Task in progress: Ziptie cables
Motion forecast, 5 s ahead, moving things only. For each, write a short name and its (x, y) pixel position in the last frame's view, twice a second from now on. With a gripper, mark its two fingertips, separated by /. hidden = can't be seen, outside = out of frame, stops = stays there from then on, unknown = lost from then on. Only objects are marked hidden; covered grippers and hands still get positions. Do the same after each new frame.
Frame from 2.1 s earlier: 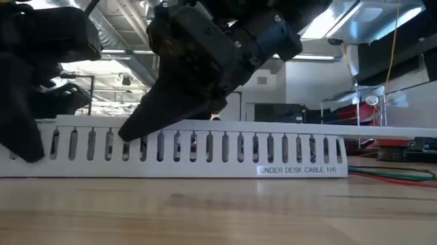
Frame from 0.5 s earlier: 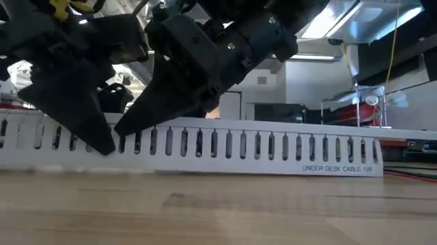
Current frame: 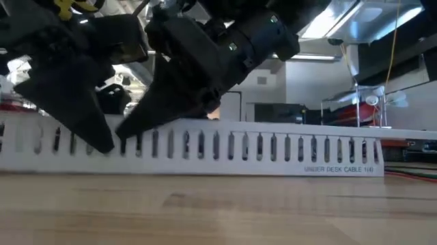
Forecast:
white slotted cable duct: (190, 148) (192, 151) (191, 151) (190, 151) (189, 151) (189, 151) (187, 150) (186, 150) (185, 150) (184, 150) (181, 147)
long white duct cover: (254, 127) (255, 129) (256, 130) (256, 130) (256, 130) (255, 130) (251, 129) (245, 129) stops
red, green and black wire bundle: (409, 174) (409, 174) (408, 173) (407, 173) (406, 173) (406, 173) (405, 172) (400, 171) stops
left gripper: (107, 151)/(117, 144) (53, 152)/(96, 147) (47, 134)/(83, 137) (41, 117)/(70, 128) (32, 105)/(57, 120) (27, 113)/(51, 122) (56, 120)/(67, 121) (39, 120)/(72, 124) (19, 125)/(68, 131) (19, 144)/(60, 141) (30, 162)/(54, 150)

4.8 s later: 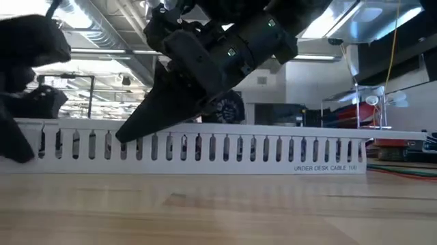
white slotted cable duct: (184, 150) (177, 144) (184, 148) (186, 150) (185, 151) (185, 151) (184, 151) (184, 151) (182, 149) (180, 149) (188, 148)
long white duct cover: (245, 129) (240, 126) (224, 127) (218, 128) (215, 128) (212, 129) (212, 129) (212, 129) (210, 127) (211, 128) (196, 125)
left gripper: (26, 161)/(52, 150) (35, 162)/(56, 150) (54, 171)/(73, 156) (42, 159)/(68, 149) (22, 140)/(57, 139) (3, 121)/(46, 128) (1, 137)/(35, 137) (0, 153)/(24, 146) (0, 162)/(26, 150) (8, 163)/(33, 152) (14, 164)/(37, 152)
right gripper: (119, 140)/(135, 135) (109, 132)/(126, 129) (81, 134)/(101, 131) (74, 136)/(94, 133) (73, 138)/(93, 134) (72, 139)/(92, 135) (72, 139)/(93, 135) (72, 139)/(93, 135) (76, 136)/(96, 133) (79, 137)/(98, 133) (59, 131)/(80, 129)

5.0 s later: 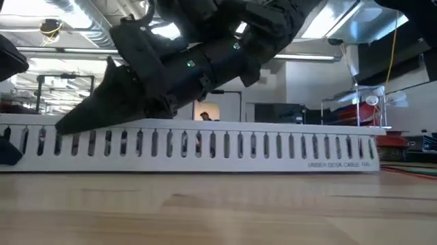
white slotted cable duct: (188, 148) (188, 148) (186, 149) (170, 147) (173, 148) (173, 148) (171, 148) (173, 148) (200, 149) stops
long white duct cover: (196, 125) (188, 125) (186, 127) (170, 130) (173, 131) (173, 131) (171, 130) (173, 130) (200, 132) stops
red, green and black wire bundle: (406, 171) (410, 171) (388, 168) (294, 157) (297, 157) (297, 157) (300, 158) (327, 161) (385, 167) stops
left gripper: (14, 164)/(37, 152) (25, 164)/(46, 153) (23, 160)/(45, 151) (11, 134)/(40, 136) (63, 109)/(73, 108) (93, 119)/(99, 116) (96, 124)/(102, 121) (92, 126)/(99, 124) (117, 132)/(125, 129) (128, 71)/(133, 69) (119, 35)/(104, 53)
right gripper: (59, 131)/(80, 129) (52, 132)/(74, 130) (66, 124)/(86, 124) (130, 88)/(145, 98) (207, 113)/(219, 120) (240, 109)/(246, 110) (247, 138)/(253, 138) (265, 140)/(272, 140) (304, 143)/(311, 143) (285, 74)/(290, 72) (294, 33)/(318, 50)

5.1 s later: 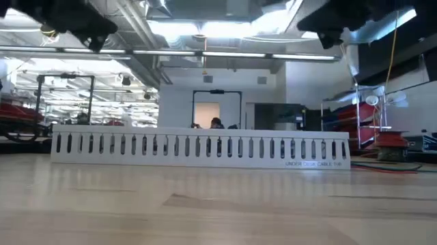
left gripper: (117, 29)/(96, 52) (103, 62)/(81, 75) (98, 28)/(77, 61) (99, 51)/(78, 82) (105, 56)/(81, 85) stops
right gripper: (298, 27)/(326, 48) (312, 32)/(335, 65) (340, 28)/(356, 68) (355, 43)/(360, 85) (354, 51)/(360, 85) stops

